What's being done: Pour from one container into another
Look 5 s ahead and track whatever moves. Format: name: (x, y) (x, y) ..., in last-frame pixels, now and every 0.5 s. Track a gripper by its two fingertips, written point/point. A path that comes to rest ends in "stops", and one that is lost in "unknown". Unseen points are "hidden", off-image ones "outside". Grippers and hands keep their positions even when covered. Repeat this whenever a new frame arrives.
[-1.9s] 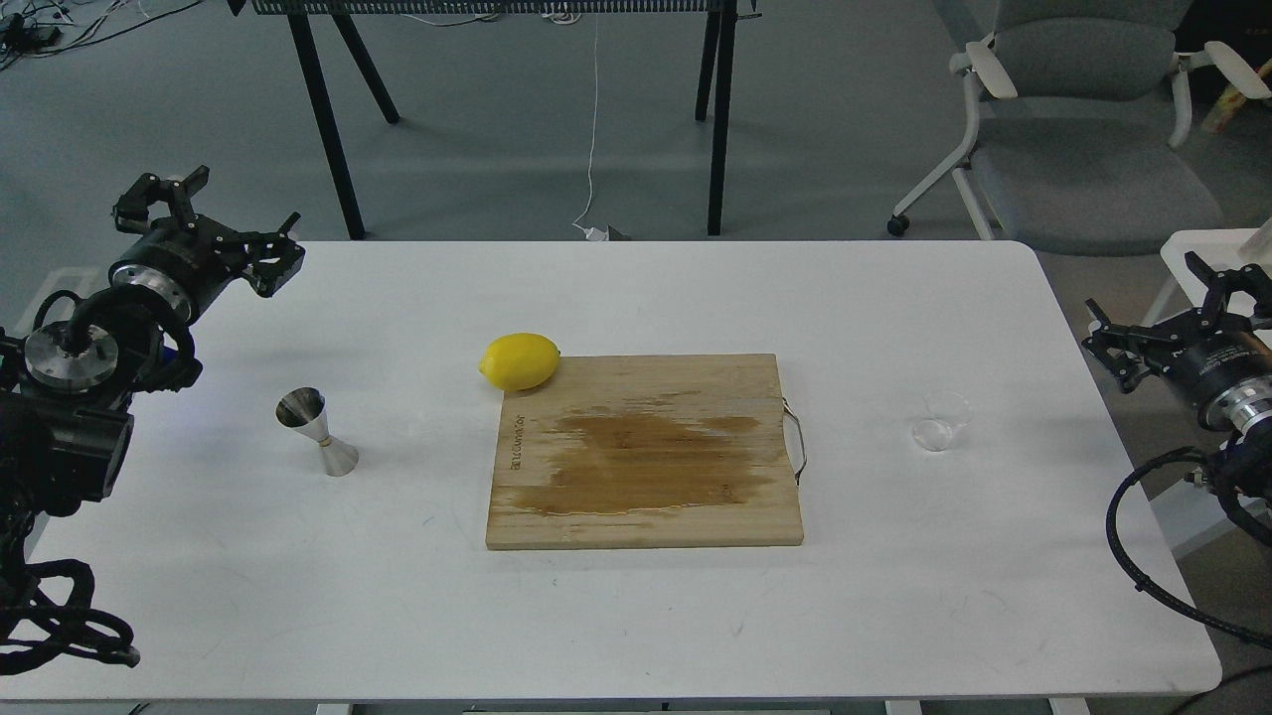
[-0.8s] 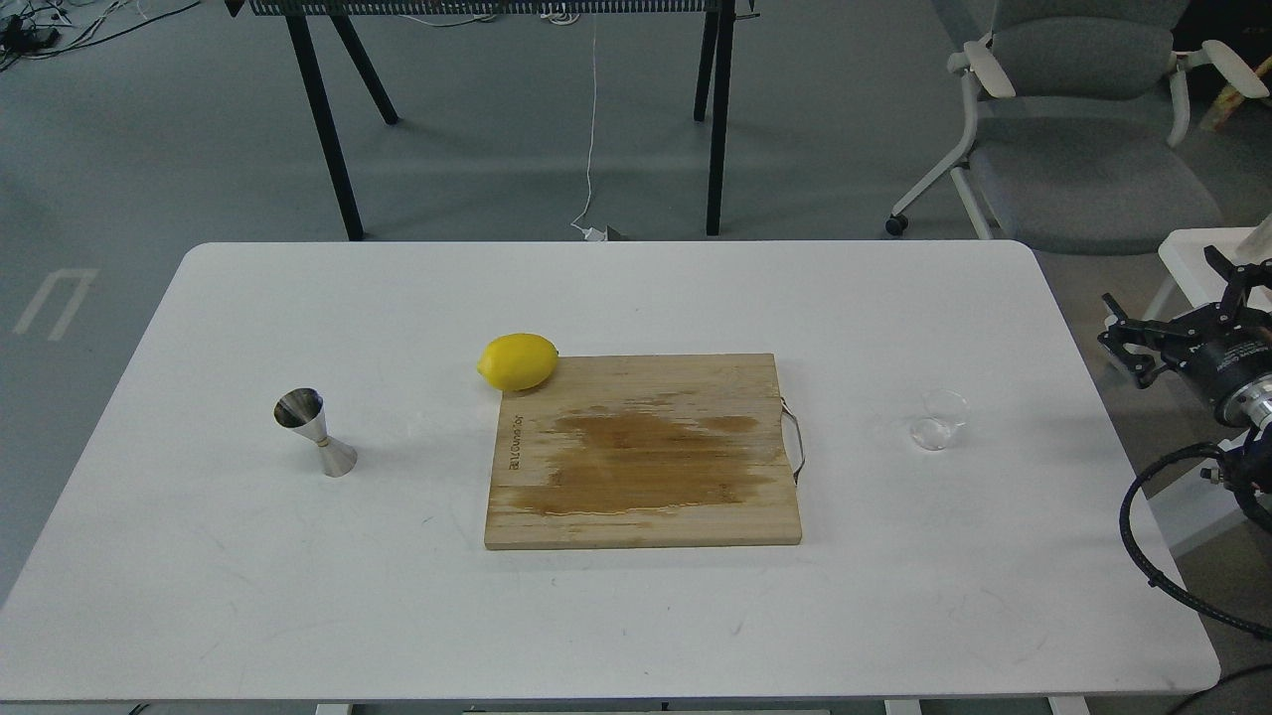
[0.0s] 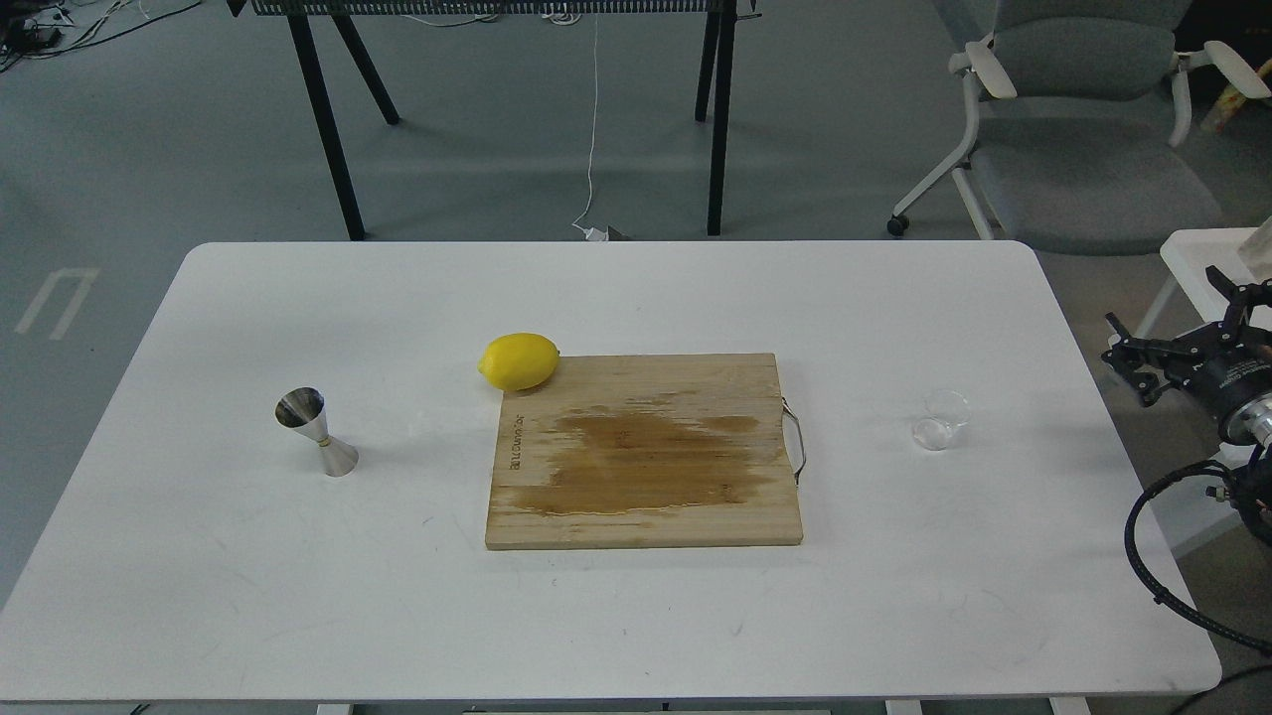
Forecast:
steel jigger: (316, 431) (316, 431) (316, 431) (316, 431) (316, 431) (316, 431) (316, 431) (316, 431) (316, 431) (307, 423) (351, 340)
robot's left gripper: outside (87, 155)/(1, 151) (171, 335)/(100, 332) (264, 449)/(205, 455) (296, 469)/(235, 470) (329, 463)/(269, 464) (331, 441)/(269, 444) (355, 430)/(294, 433) (363, 413)/(314, 414) (338, 415)/(325, 416) (337, 402)/(329, 402)
robot's right gripper: (1212, 270)/(1117, 311) (1223, 279)/(1128, 320) (1233, 289)/(1137, 329) (1240, 293)/(1143, 333) (1256, 306)/(1159, 346) (1267, 310)/(1169, 350) (1264, 312)/(1167, 351) (1267, 313)/(1169, 352) outside/(1175, 357) stops

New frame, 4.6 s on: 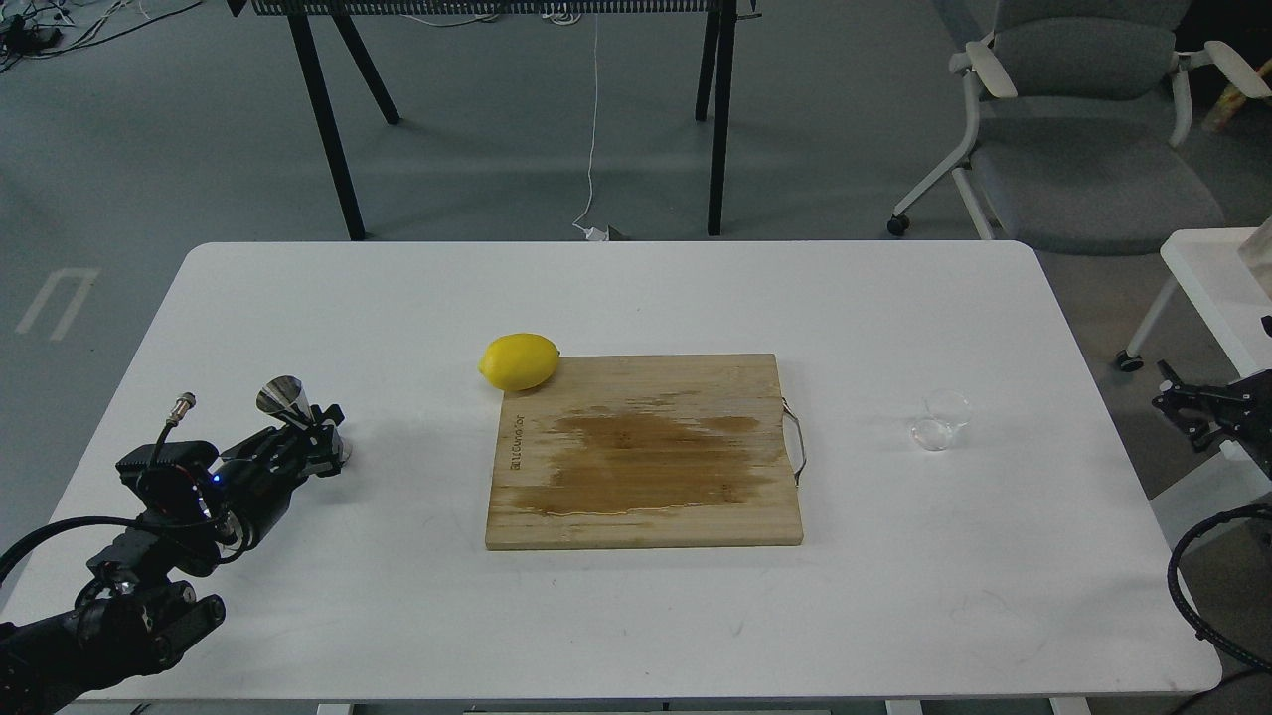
steel jigger: (304, 421) (365, 316) (426, 212) (633, 277) (638, 354) (658, 391) (638, 408) (638, 427) (642, 438) stops
robot's left gripper: (335, 414)/(326, 414) (337, 369)/(329, 369) (428, 185)/(419, 182) (670, 275)/(662, 271) (672, 352)/(664, 348) (695, 390)/(683, 383) (675, 404)/(657, 393) (678, 423)/(641, 400) (682, 434)/(629, 400) (698, 455)/(644, 420) (683, 459)/(630, 426)
robot's right gripper: (1268, 320)/(1171, 359) (1269, 326)/(1172, 364) (1270, 332)/(1173, 370) outside/(1189, 381) outside/(1189, 382) outside/(1187, 383) outside/(1187, 385) outside/(1188, 386) outside/(1188, 387) outside/(1188, 390) outside/(1188, 398)

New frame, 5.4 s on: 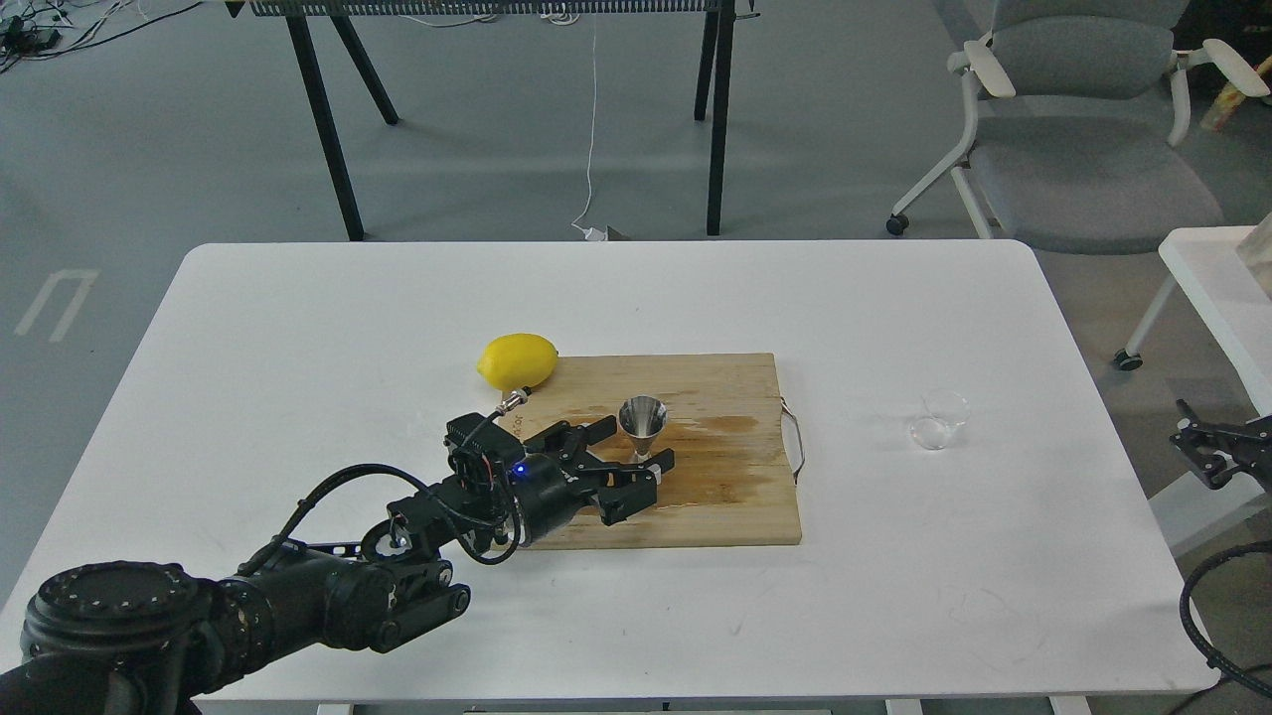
robot's left gripper: (673, 458)/(620, 426) (631, 457)/(578, 425) (585, 460)/(534, 430) (436, 297)/(412, 333) (94, 99)/(191, 172) (33, 140)/(153, 184) (40, 154)/(158, 198) (46, 166)/(162, 209) (49, 184)/(163, 226) (55, 195)/(167, 236) (44, 204)/(156, 244)
robot's right gripper: outside/(1189, 398) outside/(1189, 399) outside/(1190, 400) (1256, 332)/(1161, 371) (1167, 328)/(1077, 356) (1110, 409)/(1028, 432) (1035, 428)/(962, 445) (1014, 442)/(944, 453) (988, 427)/(920, 438) (965, 411)/(913, 421) (955, 413)/(916, 422)

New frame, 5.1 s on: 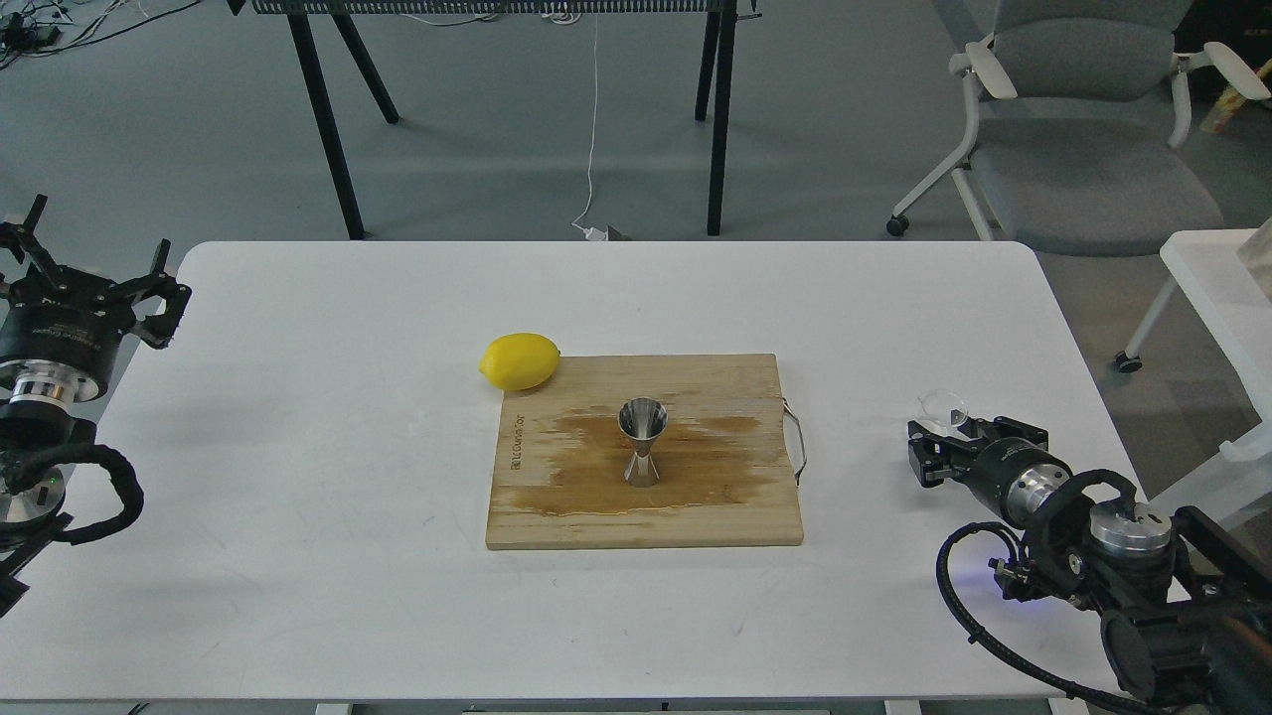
small clear glass cup: (942, 417) (933, 410) (876, 369) (752, 360) (693, 360) (665, 363) (650, 369) (657, 352) (646, 370) (639, 374) (636, 379)
robot's left gripper: (43, 205)/(155, 245) (49, 218)/(160, 257) (44, 221)/(154, 260) (51, 225)/(159, 264) (55, 233)/(163, 271) stops
robot's right gripper: (955, 413)/(917, 422) (950, 411)/(920, 419) (890, 358)/(863, 373) (754, 331)/(735, 361) (695, 324)/(685, 359) (664, 328)/(664, 362) (640, 337)/(647, 368) (648, 318)/(660, 347) (633, 337)/(647, 364) (623, 350)/(640, 374) (618, 352)/(639, 375)

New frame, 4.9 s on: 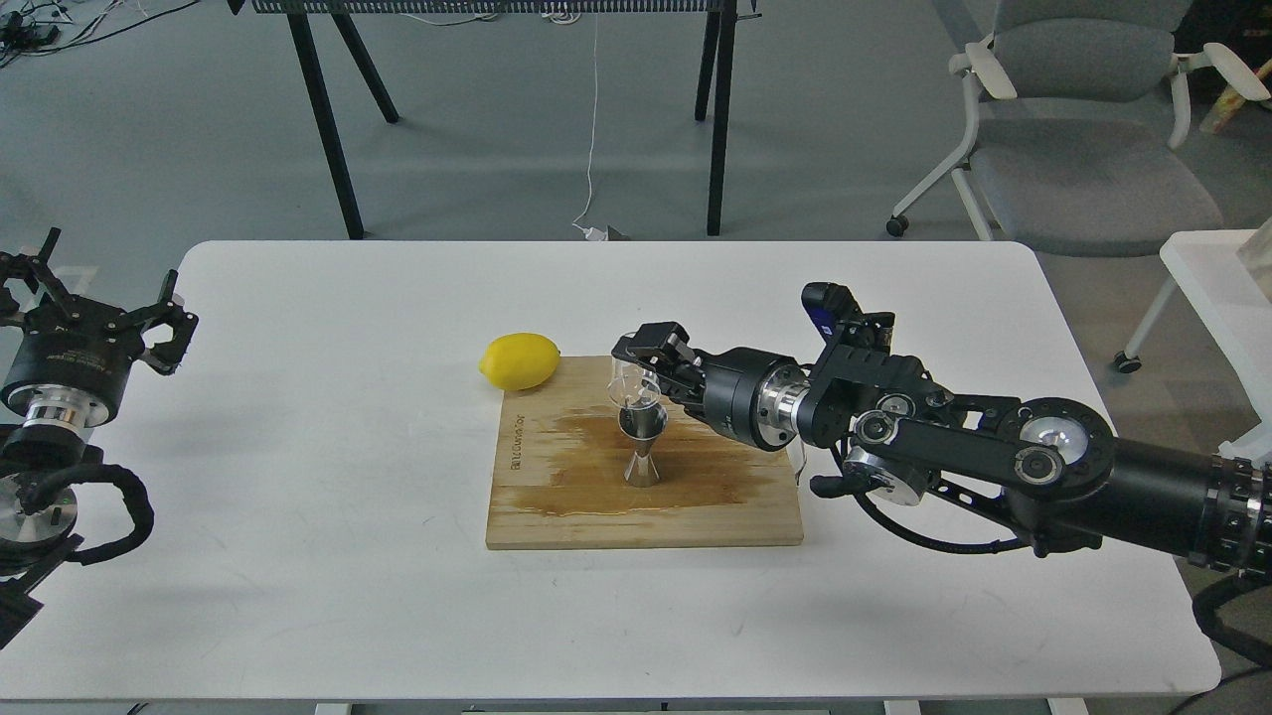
small clear glass cup: (636, 379) (636, 375) (633, 374) (630, 374) (631, 374) (634, 375) (654, 326) (685, 275) (930, 204) (1045, 335) (1008, 431)
robot's left gripper: (56, 237)/(163, 276) (53, 240)/(160, 278) (49, 242)/(156, 280) (48, 246)/(155, 284) (48, 247)/(155, 285) (48, 247)/(155, 285) (46, 249)/(153, 287) (46, 251)/(153, 288) (64, 256)/(169, 292) (89, 265)/(189, 302) (87, 268)/(188, 305)
robot's right gripper: (619, 352)/(639, 374) (617, 360)/(640, 380) (615, 362)/(639, 379) (607, 362)/(632, 377) (605, 362)/(632, 376) (608, 369)/(636, 381) (607, 361)/(635, 374) (675, 233)/(681, 269) (962, 181)/(924, 207) (1056, 350)/(1018, 351) (1023, 430)/(988, 428)

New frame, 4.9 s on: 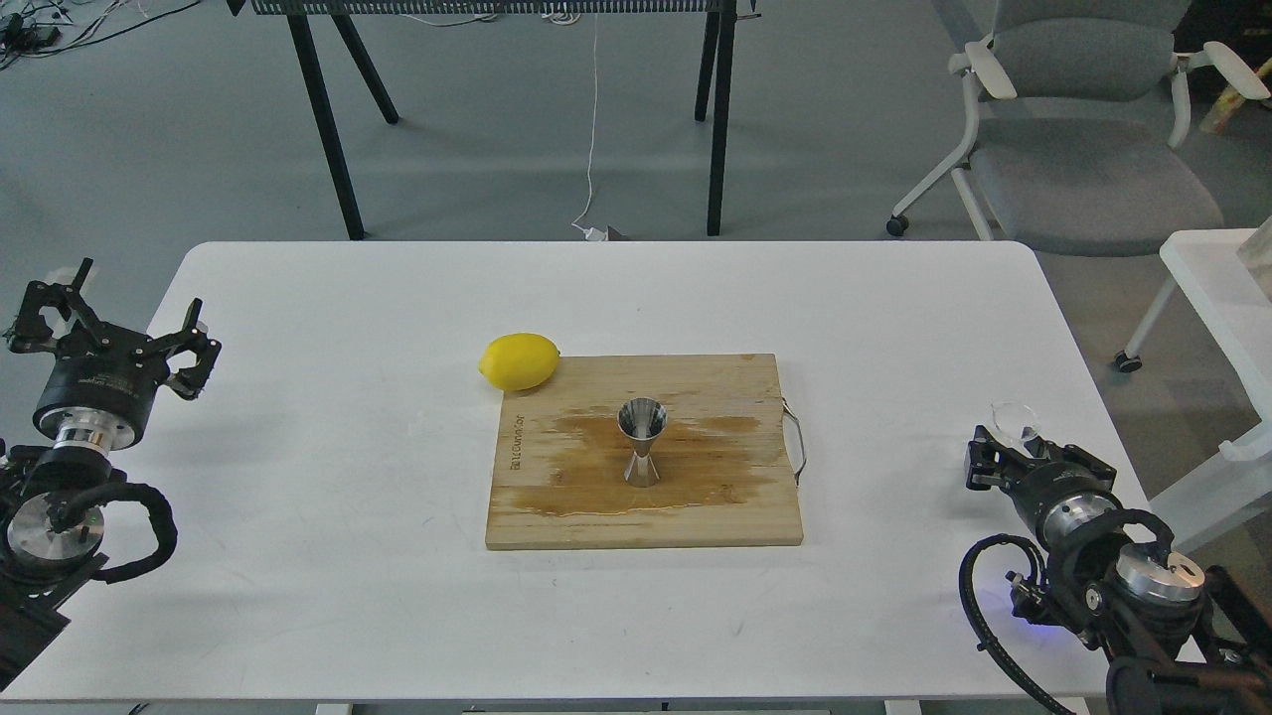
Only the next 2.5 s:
small clear glass cup: (1016, 431) (970, 433) (957, 435) stops
robot's left gripper: (87, 268)/(188, 305) (85, 269)/(186, 306) (83, 272)/(184, 308) (89, 273)/(189, 309) (72, 269)/(172, 308) (6, 127)/(115, 189)
robot's right gripper: (1024, 429)/(990, 427) (980, 430)/(943, 430) (994, 436)/(925, 435) (991, 415)/(917, 415) (1050, 302)/(961, 320) (1071, 155)/(977, 206)

